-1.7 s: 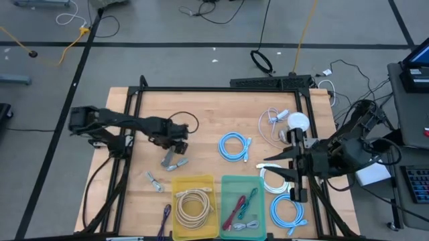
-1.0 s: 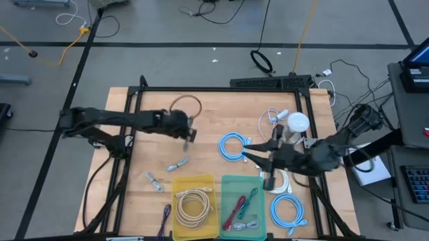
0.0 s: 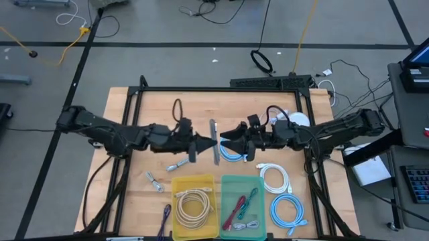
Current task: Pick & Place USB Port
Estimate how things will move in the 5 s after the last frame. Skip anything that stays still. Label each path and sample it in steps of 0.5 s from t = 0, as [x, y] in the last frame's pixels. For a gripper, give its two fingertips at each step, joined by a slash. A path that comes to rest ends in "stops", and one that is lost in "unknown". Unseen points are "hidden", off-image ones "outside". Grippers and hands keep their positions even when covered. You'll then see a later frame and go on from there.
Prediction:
dark grey bundled USB cable: [214, 142] [225, 149] [235, 155] [243, 158] [249, 174] [251, 204] [250, 210] [252, 203] stops
robot's left gripper: [217, 141]/[217, 141] [233, 147]/[234, 148] [214, 169]/[214, 172] [198, 154]/[200, 158] [190, 150]/[193, 153] [192, 148]/[195, 151] [195, 154]/[198, 156] [196, 157]/[199, 160] [196, 156]/[199, 158] [199, 148]/[203, 150] [199, 146]/[202, 149]
robot's right gripper: [221, 142]/[220, 135] [221, 145]/[220, 141] [225, 148]/[225, 147] [238, 174]/[238, 173] [247, 183]/[247, 183] [251, 215]/[251, 215] [250, 220]/[249, 220] [252, 210]/[248, 209] [236, 215]/[229, 208] [289, 162]/[279, 152] [275, 191]/[269, 183]

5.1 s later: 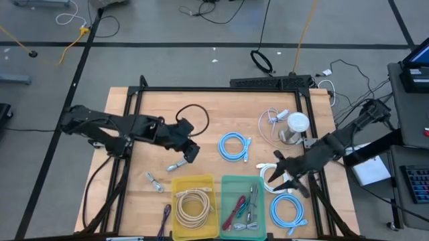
white coiled cable: [274, 178] [274, 178] [274, 178] [274, 178] [274, 171] [273, 163] [243, 125] [232, 125] [228, 124] [225, 122] [221, 122]
robot's left gripper: [197, 144]/[200, 147] [197, 138]/[200, 142] [197, 139]/[199, 142] [196, 142]/[199, 146] [197, 142]/[200, 146] [197, 141]/[200, 145] [185, 129]/[189, 130] [195, 137]/[195, 136] [202, 133]/[204, 133] [206, 123]/[209, 122] [210, 122]/[214, 120]
robot's right gripper: [273, 190]/[268, 183] [283, 170]/[283, 165] [281, 168]/[282, 162] [281, 172]/[284, 163] [284, 167]/[285, 166] [280, 152]/[281, 151] [248, 118]/[248, 117] [235, 115]/[236, 115] [237, 113]/[238, 112] [233, 112]/[234, 112] [230, 112]/[231, 112]

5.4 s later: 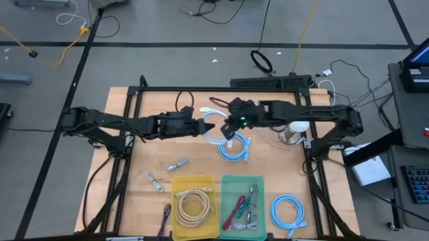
white coiled cable: [217, 127] [199, 171] [186, 207] [194, 209] [193, 205] [193, 201] stops
robot's left gripper: [215, 124]/[215, 124] [187, 181]/[187, 181] [184, 209]/[185, 209] [197, 203]/[197, 204] [191, 199]/[195, 203] [185, 192]/[189, 197] [186, 184]/[190, 190] [194, 167]/[198, 174] [201, 153]/[201, 154] [201, 160]/[201, 160] [203, 170]/[203, 170]
robot's right gripper: [223, 122]/[226, 120] [240, 137]/[241, 129] [238, 142]/[240, 135] [230, 149]/[230, 144] [230, 150]/[230, 145] [230, 150]/[230, 145] [230, 150]/[230, 145] [231, 151]/[231, 146] stops

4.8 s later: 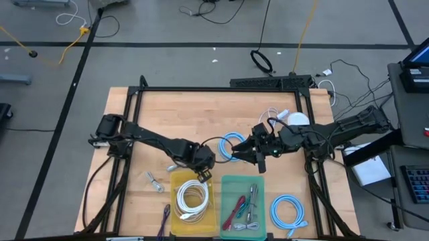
robot's left gripper: [202, 166]/[202, 166] [204, 172]/[204, 172] [205, 173]/[205, 173] [207, 161]/[207, 161] [233, 144]/[233, 144] [219, 150]/[219, 150] [182, 164]/[182, 164] [169, 163]/[171, 165] [177, 157]/[182, 165] [171, 159]/[176, 167] [171, 162]/[174, 166]
robot's right gripper: [231, 154]/[231, 149] [231, 154]/[231, 149] [231, 154]/[231, 149] [232, 156]/[232, 151] [241, 167]/[239, 161] [287, 153]/[280, 143] [239, 125]/[239, 118] [229, 138]/[229, 130] [236, 154]/[235, 145] [239, 160]/[239, 151] [239, 159]/[238, 151]

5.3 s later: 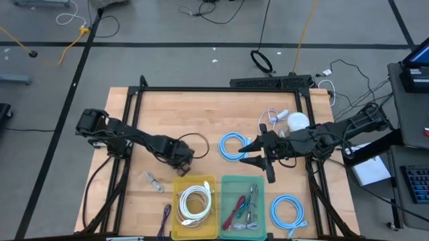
robot's left gripper: [178, 162]/[178, 163] [214, 154]/[214, 154] [237, 197]/[238, 197] [234, 199]/[235, 199] [232, 205]/[233, 205] [231, 202]/[235, 203] [230, 194]/[234, 196] [172, 199]/[174, 205] [144, 180]/[144, 183] [143, 171]/[143, 171] [164, 176]/[165, 177]
robot's right gripper: [239, 159]/[238, 151] [241, 157]/[241, 150] [261, 161]/[260, 153] [272, 176]/[269, 168] [274, 184]/[271, 176] [274, 184]/[271, 176] [274, 184]/[271, 176] [273, 182]/[270, 174] [265, 168]/[265, 160] [253, 154]/[255, 148] [249, 140]/[253, 136]

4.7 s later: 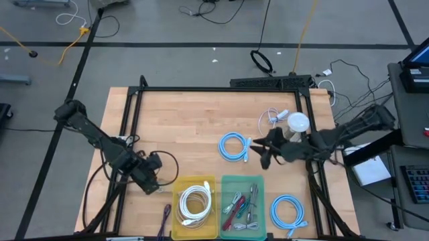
blue coiled cable: [234, 147] [234, 147] [234, 147] [234, 147] [222, 141] [210, 135] [207, 162] [206, 203] [196, 211] [194, 206] [193, 207]
robot's left gripper: [154, 174]/[154, 175] [169, 175]/[170, 175] [176, 173]/[177, 173] [176, 173]/[177, 174] [176, 173]/[177, 174] [176, 171]/[177, 172] [163, 166]/[164, 166] stops
robot's right gripper: [250, 145]/[253, 140] [245, 143]/[248, 139] [241, 143]/[244, 139] [243, 141]/[246, 137] [235, 147]/[237, 145] [223, 132]/[223, 132] [213, 156]/[213, 156] [209, 191]/[210, 191] [198, 198]/[198, 198] [196, 192]/[196, 191] [195, 192]/[195, 191]

